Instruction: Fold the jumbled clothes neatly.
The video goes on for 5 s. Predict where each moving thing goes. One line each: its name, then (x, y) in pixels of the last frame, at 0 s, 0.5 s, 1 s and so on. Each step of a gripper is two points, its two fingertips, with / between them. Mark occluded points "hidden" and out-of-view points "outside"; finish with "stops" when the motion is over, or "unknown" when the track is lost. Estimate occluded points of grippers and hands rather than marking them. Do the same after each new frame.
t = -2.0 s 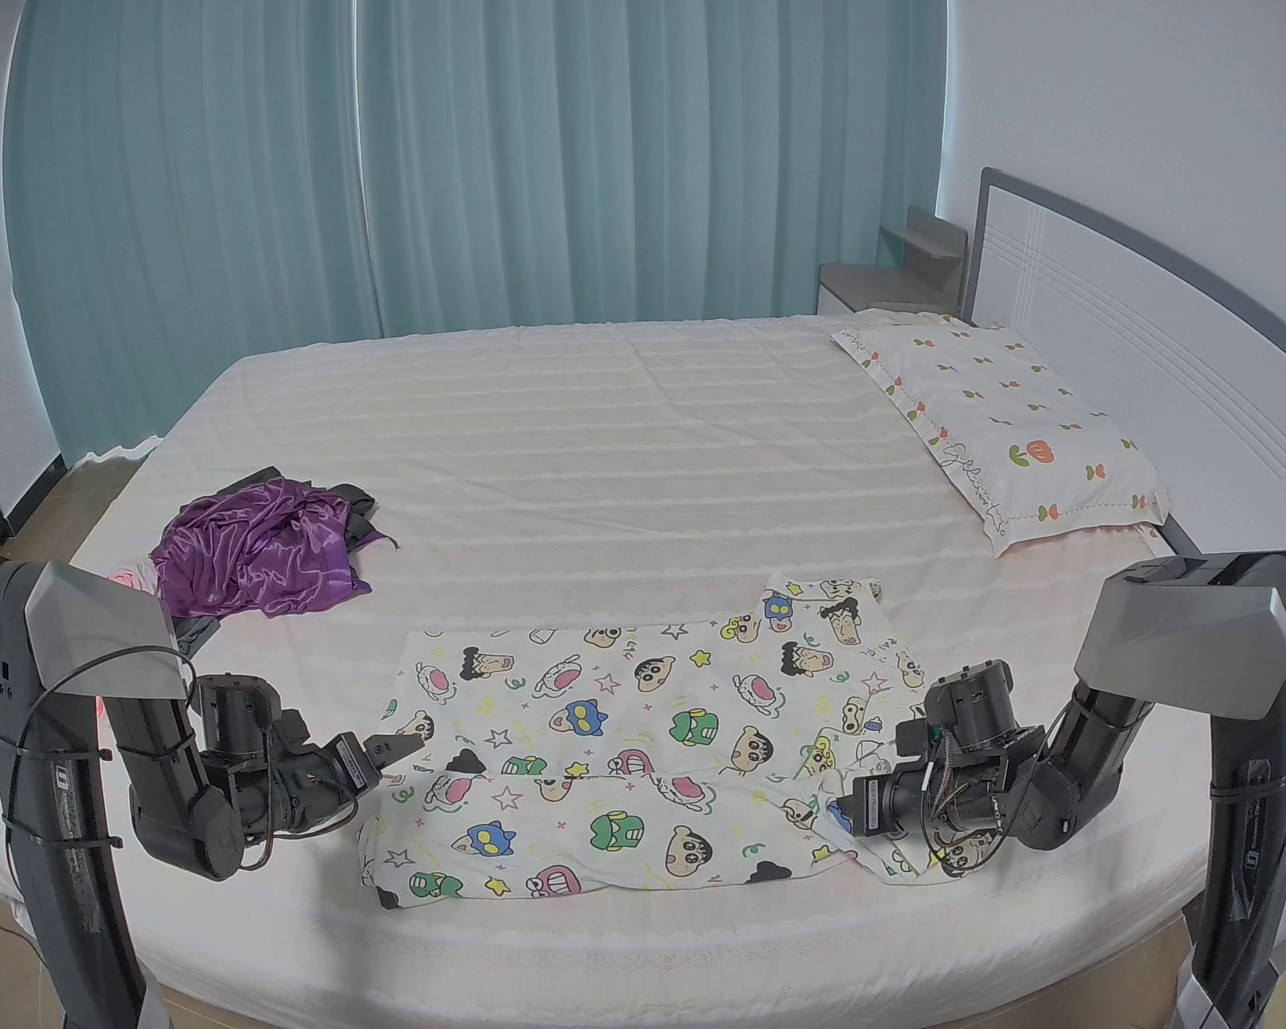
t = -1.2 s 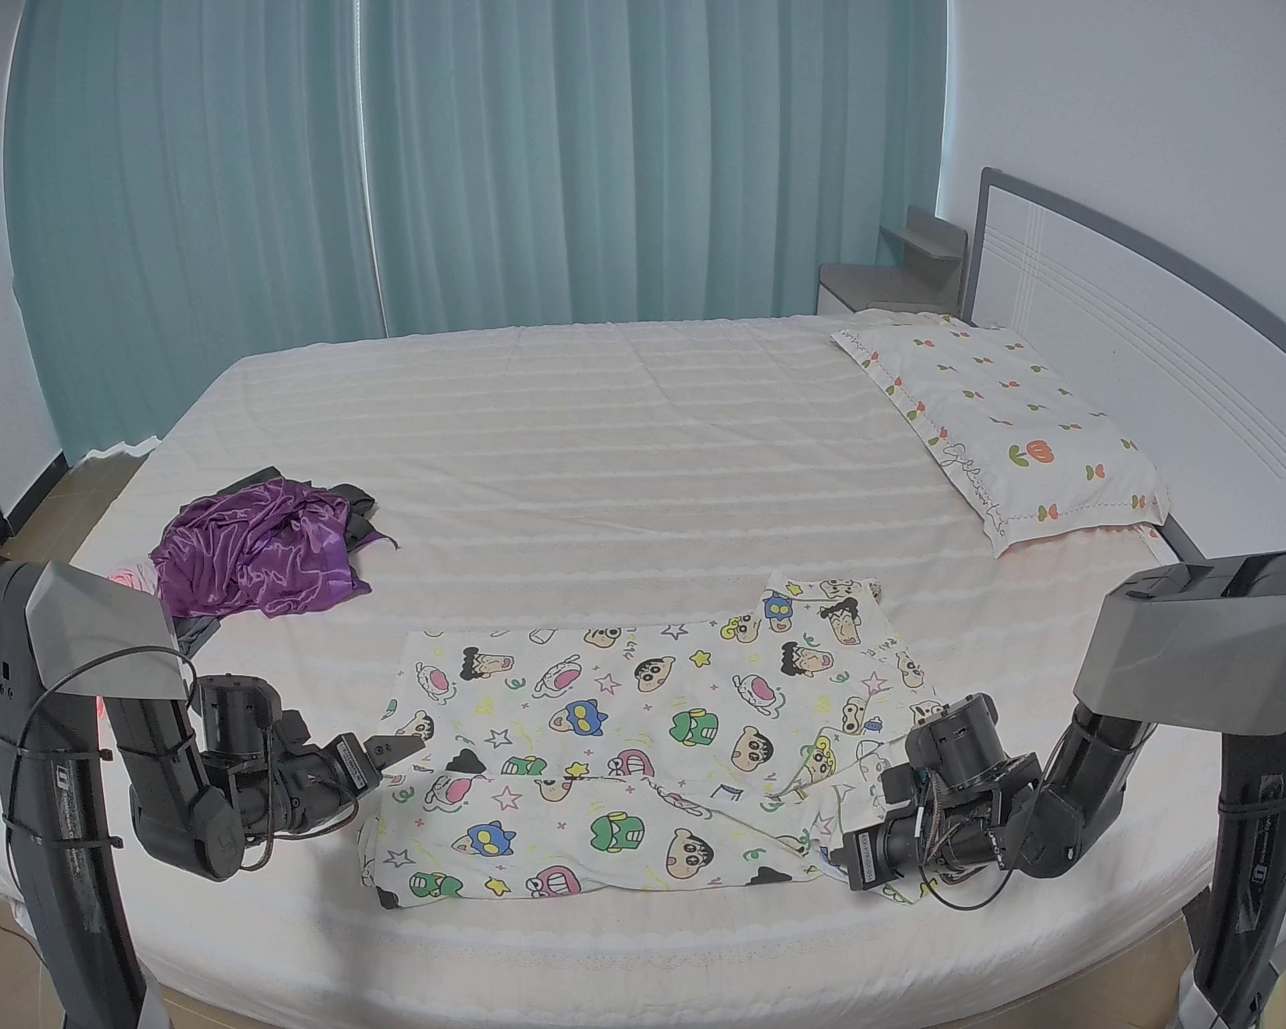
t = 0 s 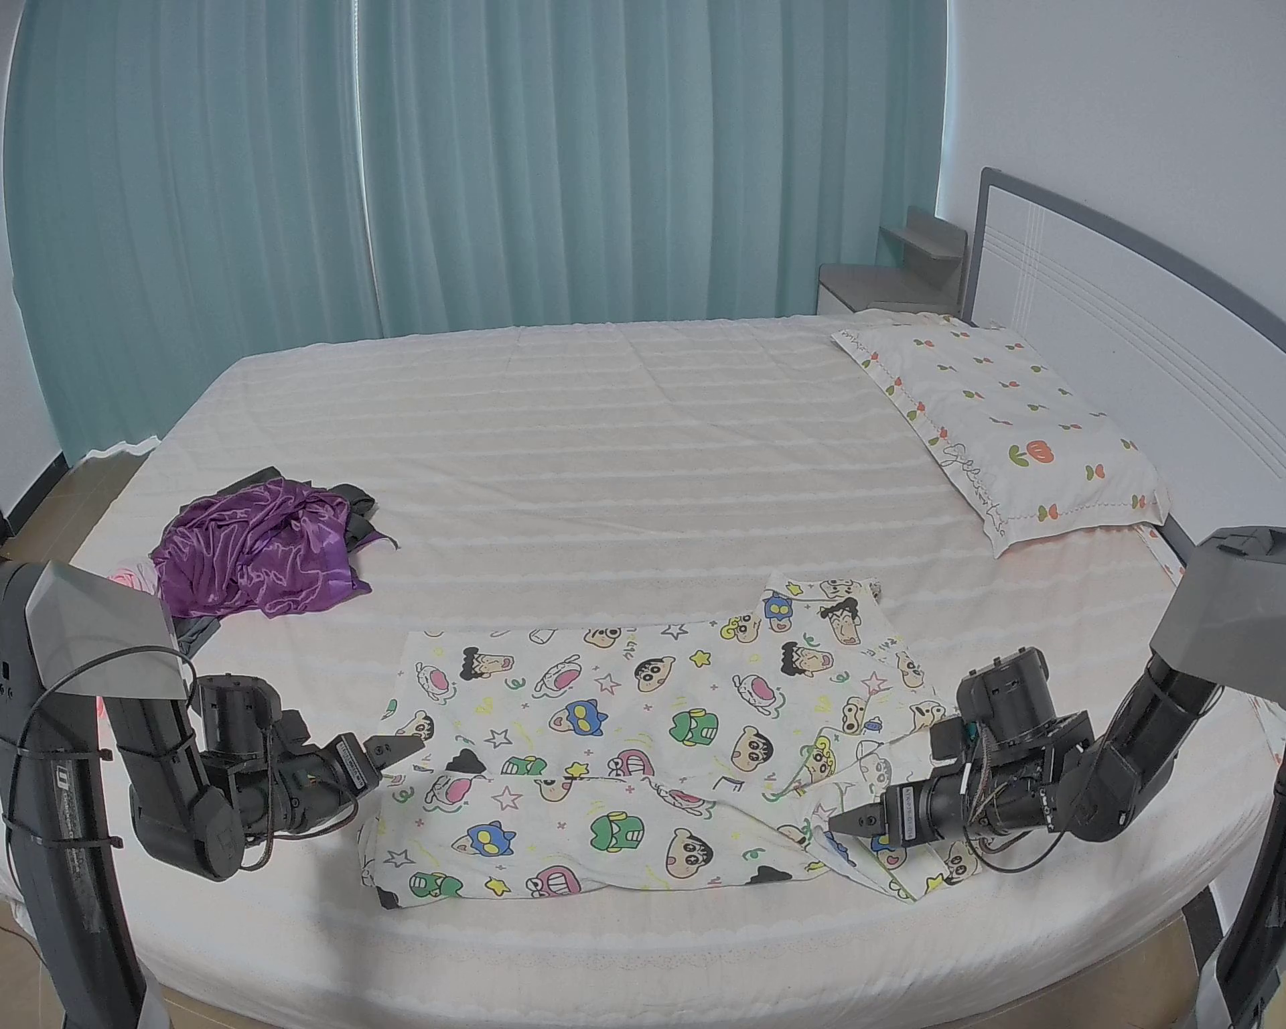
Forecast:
white cartoon-print shirt: (685, 752) (685, 752) (686, 752) (689, 756) (696, 764) stops
robot's right gripper: (837, 815)/(917, 803) (821, 760)/(891, 764) (810, 778)/(879, 782) (803, 906)/(806, 905) (800, 946)/(803, 945) (759, 980)/(839, 938) (865, 955)/(942, 929) (871, 932)/(946, 914) (864, 939)/(942, 918) (900, 908)/(907, 907) (934, 828)/(936, 829)

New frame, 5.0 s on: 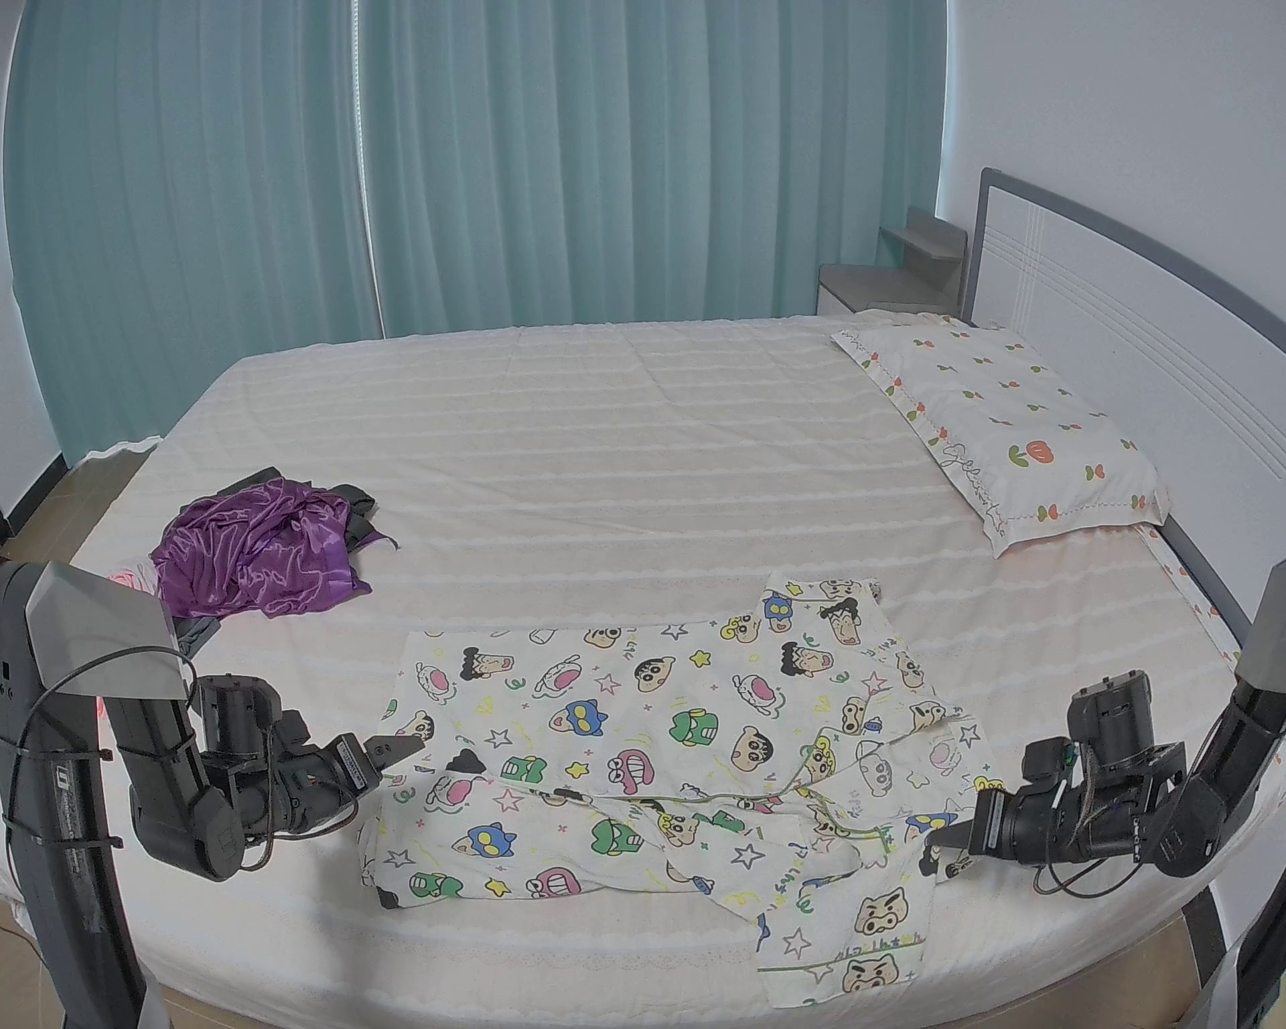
white cartoon-print shirt: (699, 770) (689, 754) stops
robot's left gripper: (365, 783)/(419, 744) (365, 783)/(419, 744) (365, 784)/(419, 744) (365, 782)/(419, 743) (370, 785)/(428, 747) (364, 840)/(425, 801) (396, 913)/(471, 871) (379, 932)/(458, 895) (388, 916)/(468, 877) (407, 881)/(418, 875) (396, 844)/(400, 841)
robot's right gripper: (934, 828)/(936, 829) (951, 732)/(952, 734) (954, 692)/(956, 695) (946, 684)/(951, 690) (932, 691)/(983, 730) (944, 749)/(1001, 773) (939, 759)/(998, 781) (938, 761)/(996, 783) (936, 762)/(994, 784) (940, 750)/(999, 773) (960, 822)/(1023, 839)

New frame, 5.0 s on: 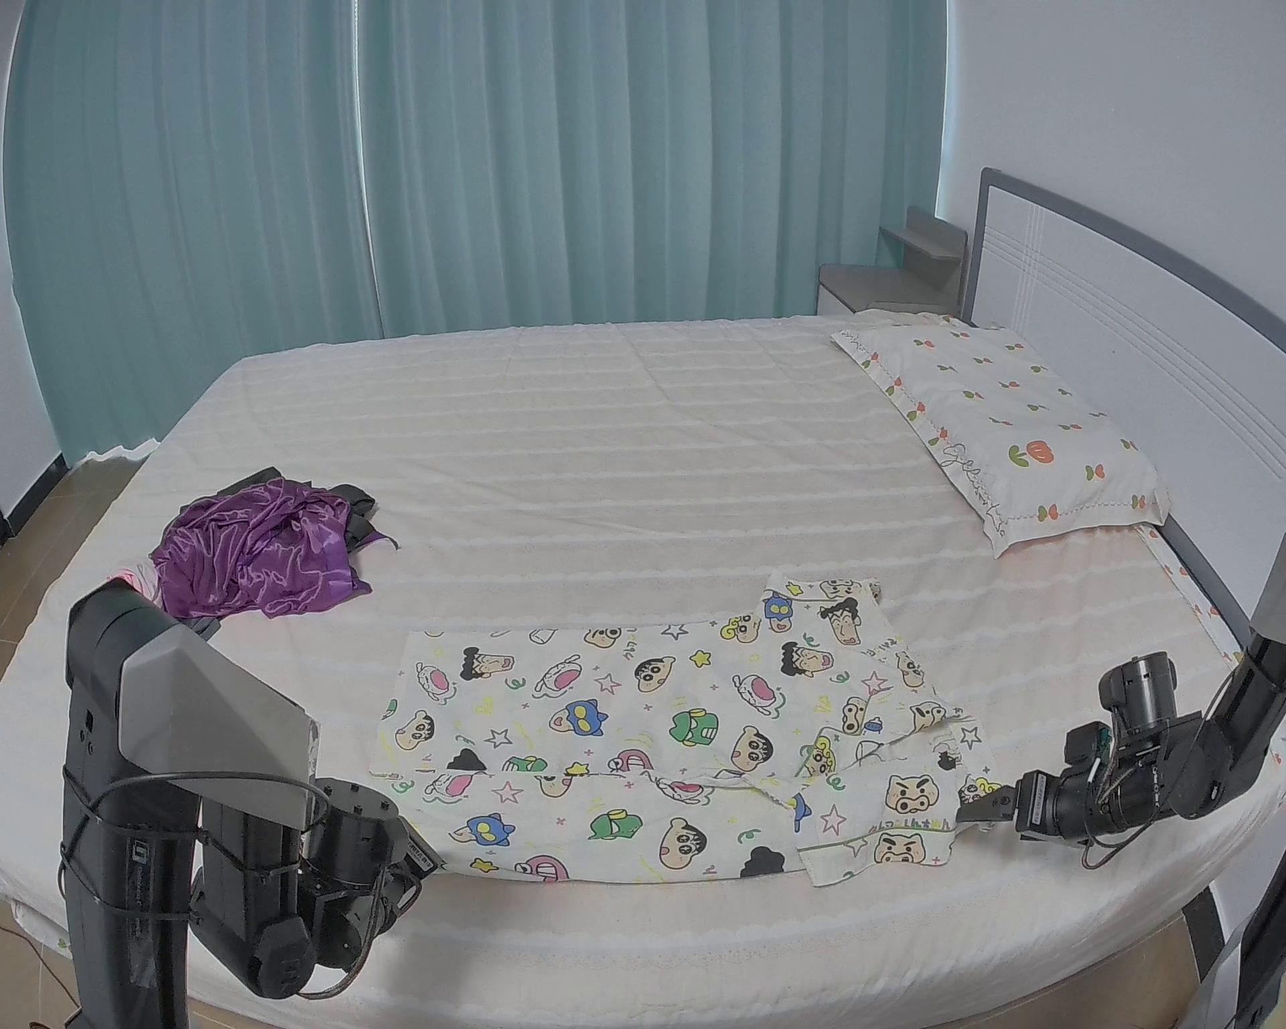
robot's left gripper: (396, 844)/(400, 841) (394, 851)/(398, 849) (394, 852)/(398, 849) (396, 851)/(399, 849) (399, 851)/(402, 849) (400, 851)/(403, 849) (399, 846)/(403, 844) (392, 843)/(395, 840) (391, 842)/(394, 840) (388, 853)/(392, 851) (373, 871)/(377, 869)
robot's right gripper: (960, 822)/(1023, 839) (918, 822)/(989, 838) (914, 788)/(986, 807) (914, 786)/(988, 804) (950, 811)/(1025, 831) (933, 820)/(1008, 846) (912, 816)/(989, 840) (903, 788)/(978, 815) (935, 796)/(942, 799) (950, 810)/(954, 811) (965, 834)/(969, 835)

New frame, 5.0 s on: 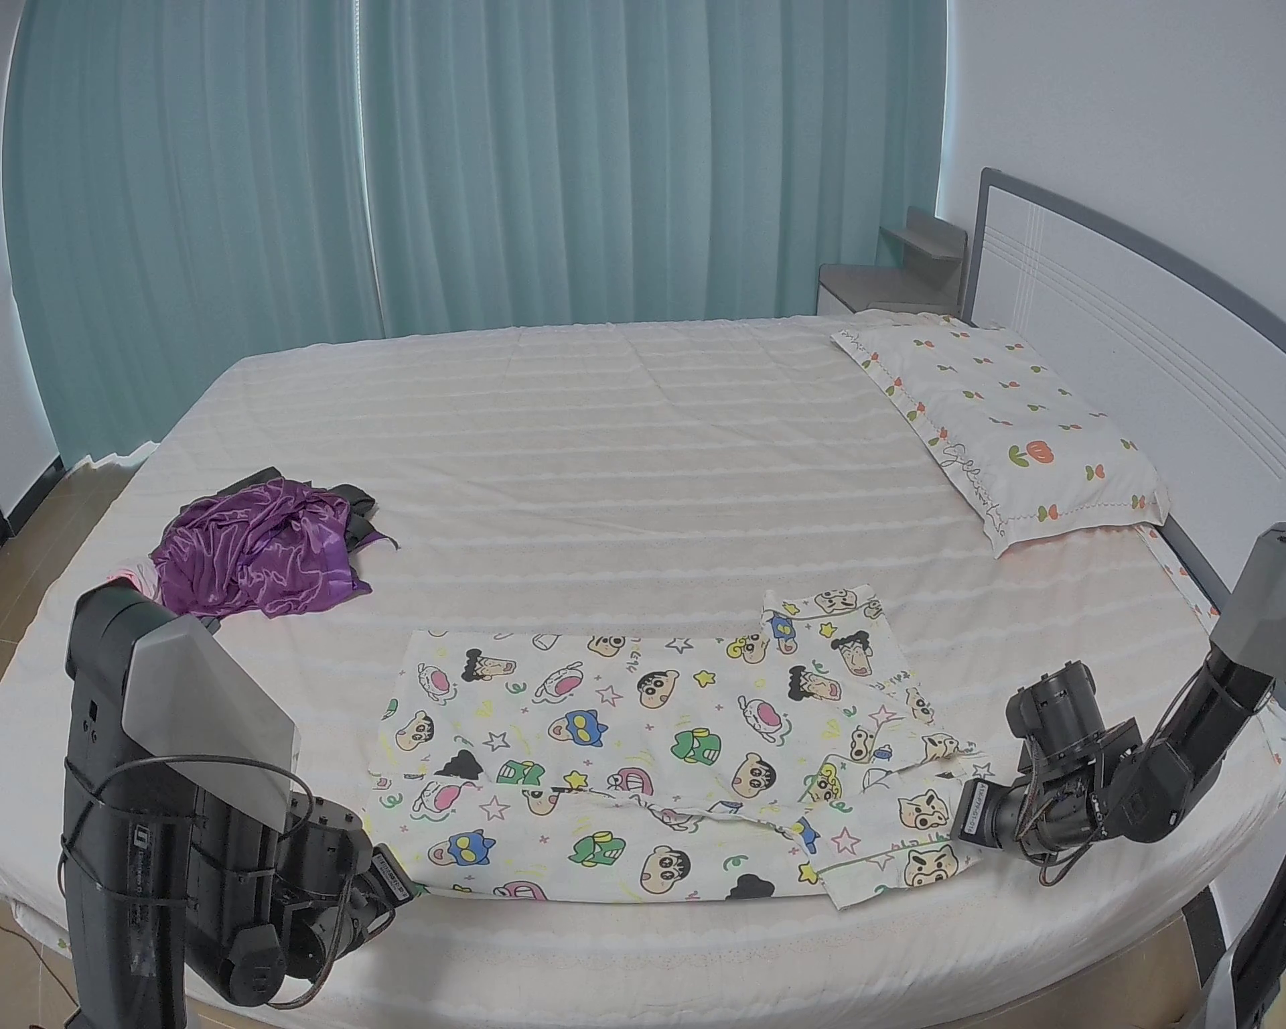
white cartoon-print shirt: (677, 764) (677, 786) (673, 812) (673, 816) stops
robot's left gripper: (373, 871)/(377, 869) (363, 890)/(367, 889) (350, 924)/(355, 923) (317, 931)/(390, 918) (282, 890)/(359, 867) (322, 699)/(387, 664) (404, 673)/(469, 654) (390, 682)/(457, 668) (389, 691)/(455, 680) (423, 670)/(426, 669) (394, 656)/(397, 656)
robot's right gripper: (965, 834)/(969, 835) (968, 866)/(972, 867) (969, 893)/(973, 893) (952, 905)/(978, 908) (947, 859)/(1029, 871) (963, 744)/(1036, 774) (961, 736)/(1030, 770) (957, 749)/(1026, 782) (950, 763)/(1021, 794) (936, 739)/(1005, 771) (899, 651)/(964, 685)

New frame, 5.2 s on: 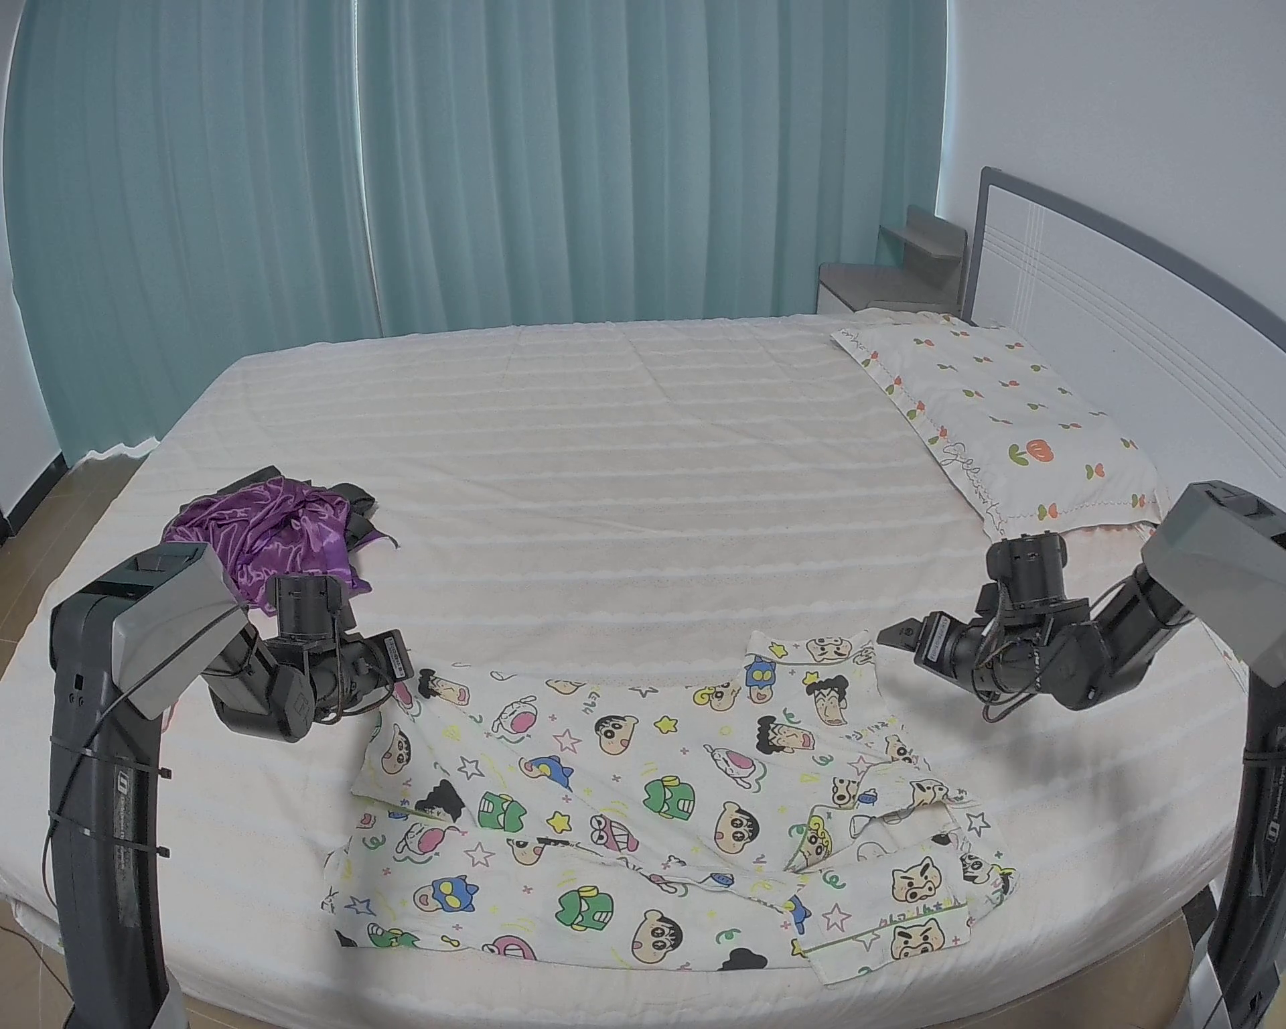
white cartoon-print shirt: (663, 820) (663, 821) (665, 819) (664, 811) (662, 816) (661, 820) (661, 818) (661, 816) (660, 818) (659, 824) (659, 846)
robot's left gripper: (396, 655)/(399, 654) (408, 671)/(411, 671) (405, 662)/(408, 661) (387, 634)/(390, 633) (386, 635)/(389, 634) (385, 642)/(389, 641) (392, 648)/(395, 647) (388, 623)/(391, 622) (375, 618)/(379, 617) (364, 639)/(368, 638) (359, 693)/(363, 692)
robot's right gripper: (878, 637)/(943, 671) (825, 665)/(890, 688) (861, 656)/(864, 657) (886, 631)/(888, 633) (870, 641)/(891, 654) (823, 666)/(879, 684) (843, 669)/(845, 669) (867, 661)/(869, 662) (887, 665)/(889, 666) (902, 693)/(904, 693) (916, 759)/(918, 758)

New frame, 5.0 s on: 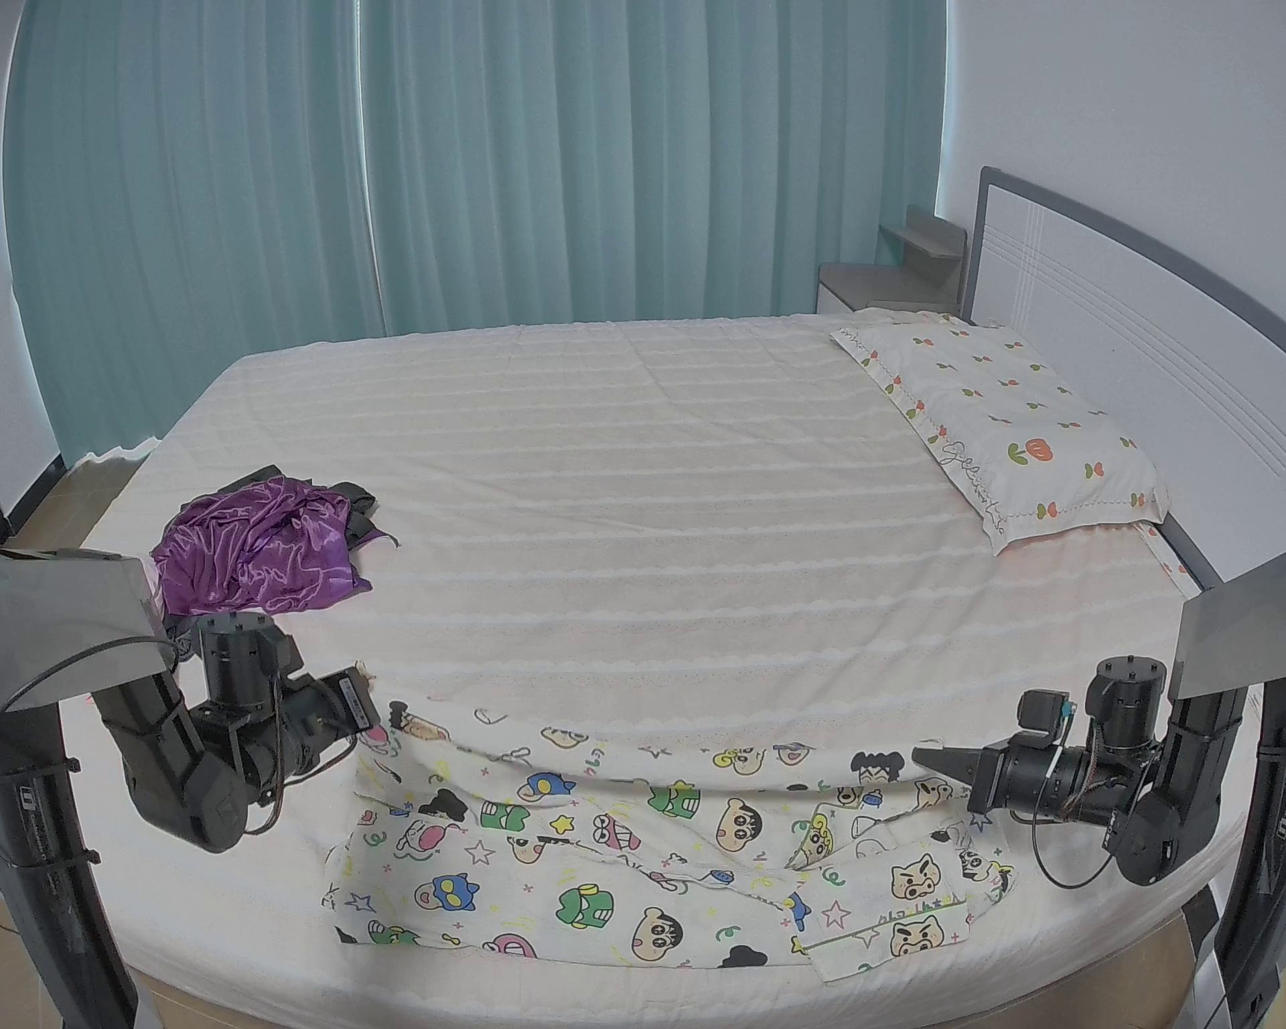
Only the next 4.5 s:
robot's left gripper: (359, 693)/(363, 692) (360, 772)/(364, 771) (368, 805)/(372, 804) (334, 826)/(395, 796) (311, 787)/(351, 734) (308, 783)/(347, 729) (307, 783)/(348, 731) (307, 783)/(348, 731) (306, 783)/(347, 731) (340, 784)/(396, 752)
robot's right gripper: (916, 759)/(918, 758) (940, 829)/(942, 828) (941, 859)/(946, 857) (927, 849)/(976, 835) (899, 831)/(949, 830) (912, 821)/(916, 821) (936, 815)/(939, 816) (951, 827)/(954, 827) (949, 843)/(955, 842) (927, 835)/(983, 830)

